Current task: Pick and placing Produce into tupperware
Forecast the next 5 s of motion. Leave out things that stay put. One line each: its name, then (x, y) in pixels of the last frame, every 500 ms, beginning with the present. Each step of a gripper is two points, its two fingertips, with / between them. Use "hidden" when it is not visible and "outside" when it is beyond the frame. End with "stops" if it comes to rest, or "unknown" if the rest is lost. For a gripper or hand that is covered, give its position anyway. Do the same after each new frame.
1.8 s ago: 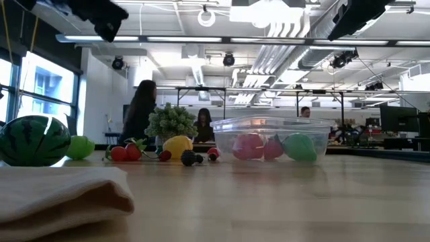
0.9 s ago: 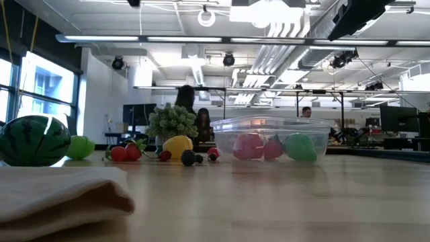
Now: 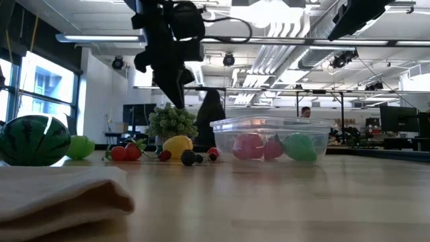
yellow lemon: (177, 147) (177, 147) (176, 147) (175, 147) (174, 148) (174, 148) (188, 122) (212, 79) (244, 66) (264, 95) (266, 120)
robot's left gripper: (181, 108)/(181, 108) (189, 109)/(180, 109) (185, 138)/(174, 142) (184, 146)/(172, 150) (180, 154)/(166, 158) (181, 154)/(171, 158) (178, 153)/(169, 156) (198, 103)/(194, 99) (260, 52)/(257, 42) (272, 111)/(270, 107) (273, 123)/(271, 120)

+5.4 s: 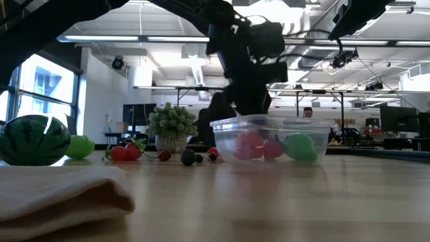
yellow lemon: (264, 130) (265, 136) (260, 141) (255, 145) stops
robot's left gripper: (270, 137)/(266, 138) (270, 139)/(266, 142) (262, 140)/(259, 145) (257, 111)/(257, 110) (213, 97)/(213, 87) (213, 66)/(213, 52) (195, 34)/(197, 24) (122, 68)/(122, 61) (93, 100)/(82, 96) (117, 105)/(99, 108) (114, 111)/(91, 114)

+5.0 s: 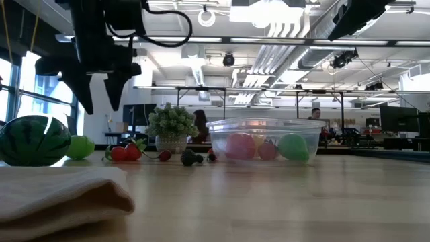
light green apple: (79, 147) (80, 147) (80, 147) (89, 147) (96, 147) (101, 147) (107, 147) (110, 145) (119, 131) (156, 86) (208, 49)
robot's left gripper: (114, 111)/(91, 114) (99, 128)/(74, 127) (84, 147)/(56, 145) (98, 149)/(73, 148) (105, 153)/(82, 155) (106, 155)/(85, 157) (113, 155)/(93, 158) (114, 155)/(98, 157) (118, 141)/(104, 144) (156, 95)/(149, 98) (222, 31)/(222, 23)

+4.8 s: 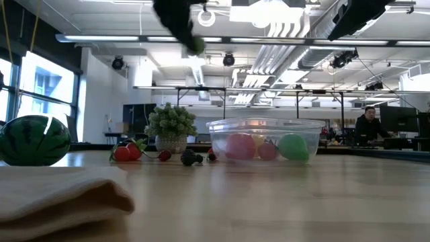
light green apple: (194, 46) (228, 55) (248, 94) (250, 117) (250, 121) (250, 126) (250, 130) stops
robot's left gripper: (198, 54)/(197, 51) (235, 53)/(235, 46) (253, 107)/(254, 106) (249, 128)/(250, 127) (247, 129)/(246, 129) (244, 130)/(244, 131) (244, 130)/(245, 130) (243, 130)/(245, 129) (240, 112)/(243, 108) (216, 100)/(218, 92) (171, 98)/(171, 93)

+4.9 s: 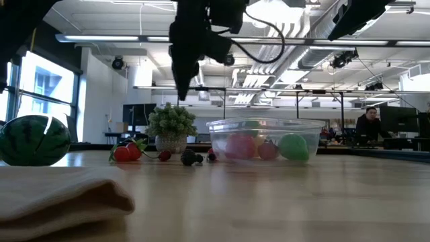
toy watermelon: (34, 141) (34, 141) (34, 141) (34, 141) (34, 141) (34, 141) (34, 141) (34, 141) (32, 141) (7, 139) (7, 139)
robot's left gripper: (181, 99)/(181, 93) (165, 84)/(165, 80) (152, 56)/(154, 48) (122, 58)/(123, 48) (99, 106)/(100, 101) (117, 120)/(108, 119) (123, 142)/(109, 147) (129, 148)/(114, 152) (130, 149)/(115, 154) (133, 154)/(120, 163) (127, 158)/(119, 162)

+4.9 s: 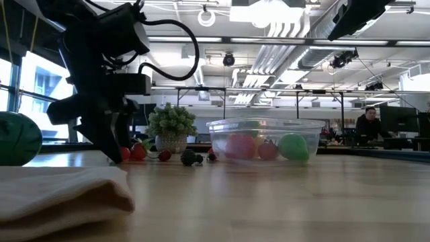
light green apple: (250, 130) (250, 130) (250, 130) (250, 130) (250, 130) (250, 130) (250, 130) (250, 130) (258, 138) (263, 144) (263, 145)
small red tomato: (122, 154) (120, 153) (121, 153) (131, 142) (156, 111) (211, 52) (219, 81) (227, 110) (230, 132) (230, 145) (230, 145)
small dark red fruit: (268, 151) (268, 151) (268, 151) (268, 151) (268, 151) (268, 151) (268, 151) (268, 151) (273, 151) (277, 152) (278, 152)
robot's left gripper: (128, 157)/(119, 162) (125, 159)/(120, 162) (127, 158)/(121, 161) (128, 157)/(123, 160) (159, 120)/(155, 121) (229, 35)/(229, 32) (249, 80)/(250, 77) (233, 114)/(233, 112) (234, 127)/(235, 126) (234, 127)/(235, 126) (237, 121)/(238, 119)

